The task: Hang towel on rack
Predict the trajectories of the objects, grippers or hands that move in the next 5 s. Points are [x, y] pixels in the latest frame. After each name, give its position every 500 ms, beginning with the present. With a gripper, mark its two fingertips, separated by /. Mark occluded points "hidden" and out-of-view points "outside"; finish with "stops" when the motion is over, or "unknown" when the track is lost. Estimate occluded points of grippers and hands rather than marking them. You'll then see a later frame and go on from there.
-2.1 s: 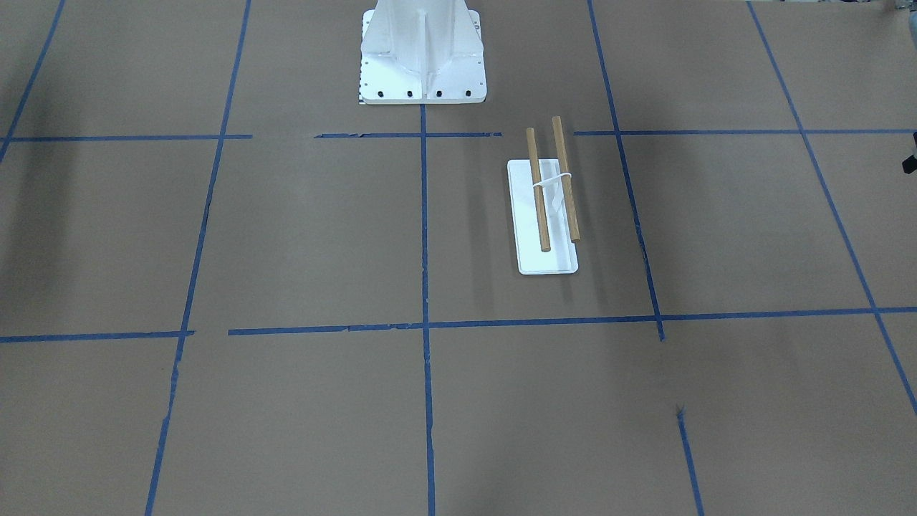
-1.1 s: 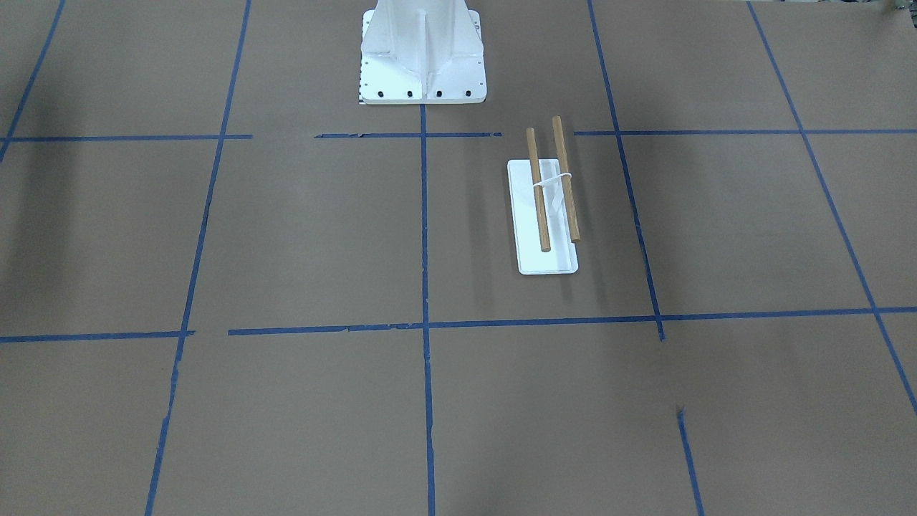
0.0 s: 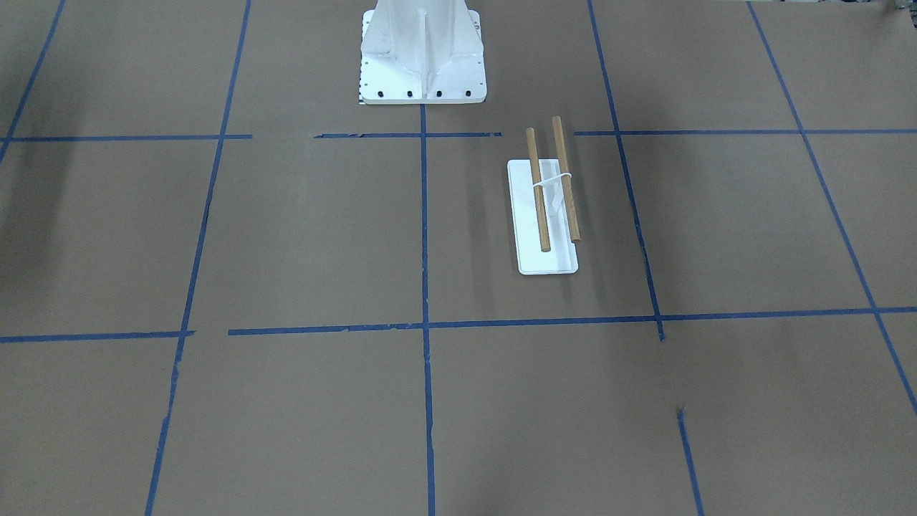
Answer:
purple towel: hidden hidden hidden [31, 209] [148, 203] [265, 197] [340, 179] [399, 156] [457, 133] [466, 128] [465, 125]
robot's left gripper: outside outside outside outside outside outside/[905, 166] [829, 190]/[791, 173] [665, 178]/[635, 173] [539, 164]/[509, 173] [505, 148]/[477, 158] [490, 147]/[473, 154]
robot's right gripper: outside outside outside outside [30, 204]/[28, 204] [225, 183]/[223, 183] [369, 143]/[367, 143] [429, 117]/[427, 118] [455, 98]/[452, 99] [467, 93]/[464, 94] [467, 92]/[464, 93]

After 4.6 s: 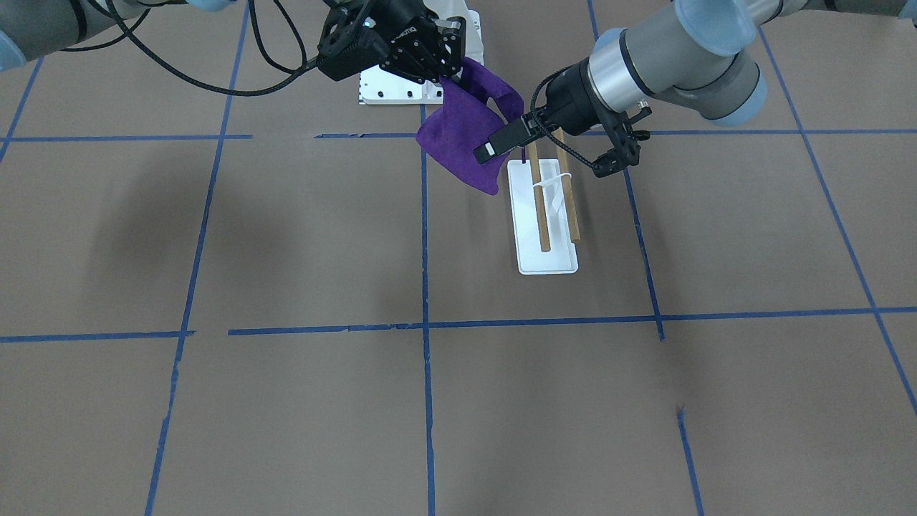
purple towel: [467, 128] [465, 124] [467, 141] [472, 171] [482, 196] [529, 183] [567, 173] [552, 178] stops
robot's left gripper: [503, 146]/[475, 157] [487, 148]/[474, 153] [481, 145]/[480, 146] [484, 154]/[483, 154] [501, 153]/[500, 153] [578, 150]/[577, 150] [629, 160]/[628, 160] [636, 173]/[633, 174] [653, 173]/[638, 179] [698, 195]/[676, 192] [816, 209]/[780, 197]
robot's right gripper: [467, 93]/[464, 94] [466, 91]/[463, 92] [461, 88]/[455, 90] [422, 85]/[380, 101] [372, 103]/[325, 117] [355, 116]/[310, 127] [350, 124]/[304, 133] [345, 125]/[299, 134] [323, 136]/[279, 143] [220, 175]/[171, 180] [25, 213]/outside

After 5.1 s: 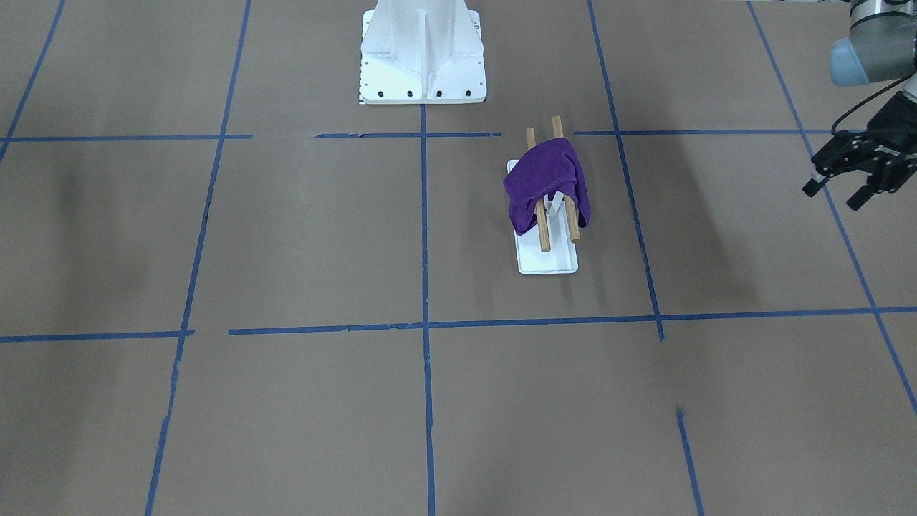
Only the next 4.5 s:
robot's left gripper: [858, 209]/[816, 196] outside/[869, 169] outside/[887, 147] outside outside outside outside/[916, 137] outside stops

